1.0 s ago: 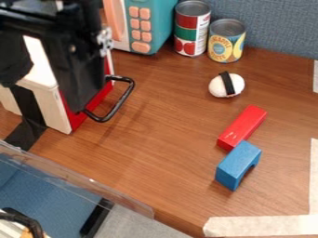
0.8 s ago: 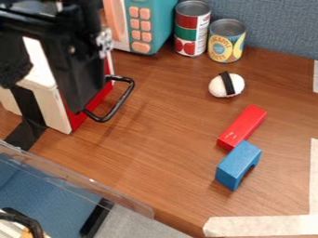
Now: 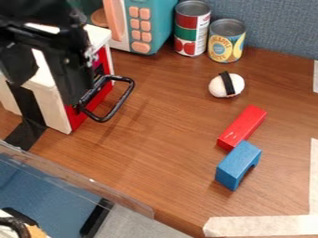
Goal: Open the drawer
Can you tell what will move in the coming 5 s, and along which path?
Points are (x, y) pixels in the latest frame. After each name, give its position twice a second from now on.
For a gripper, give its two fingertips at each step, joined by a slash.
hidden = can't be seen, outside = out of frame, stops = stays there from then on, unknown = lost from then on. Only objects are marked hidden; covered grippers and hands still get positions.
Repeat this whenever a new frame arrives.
red-fronted wooden drawer: (57, 79) (57, 79) (57, 79) (57, 79) (57, 79) (57, 79) (74, 85) (90, 91) (97, 94) (103, 95) (110, 98)
black robot gripper: (17, 84)/(73, 105) (73, 89)/(111, 107) (99, 89)/(135, 115) (109, 94)/(140, 119) (111, 97)/(139, 118) (113, 105)/(137, 121) (136, 116)/(150, 124) (156, 120)/(166, 124) (164, 122)/(175, 126) (171, 125)/(182, 129) (179, 129)/(192, 133)

